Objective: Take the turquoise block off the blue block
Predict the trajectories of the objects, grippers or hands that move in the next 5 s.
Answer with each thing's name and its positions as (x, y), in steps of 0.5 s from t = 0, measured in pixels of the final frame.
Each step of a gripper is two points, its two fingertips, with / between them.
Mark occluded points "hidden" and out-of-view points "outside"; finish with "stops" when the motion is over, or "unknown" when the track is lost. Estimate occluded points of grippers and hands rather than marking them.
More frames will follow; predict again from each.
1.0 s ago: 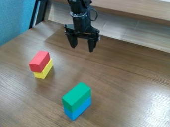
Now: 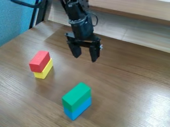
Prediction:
turquoise green block: (77, 97) (77, 97) (77, 97) (77, 97) (77, 97) (76, 97) (76, 94) (86, 73) (102, 65) (113, 62) (114, 62)
black robot gripper: (77, 58)/(94, 62) (77, 69)/(94, 76) (75, 79)/(92, 89) (70, 86)/(86, 98) (69, 91)/(85, 103) (69, 94)/(83, 104) (69, 92)/(81, 101) (80, 72)/(92, 78) (95, 66)/(107, 70) (106, 63)/(118, 66) (105, 62)/(120, 66)

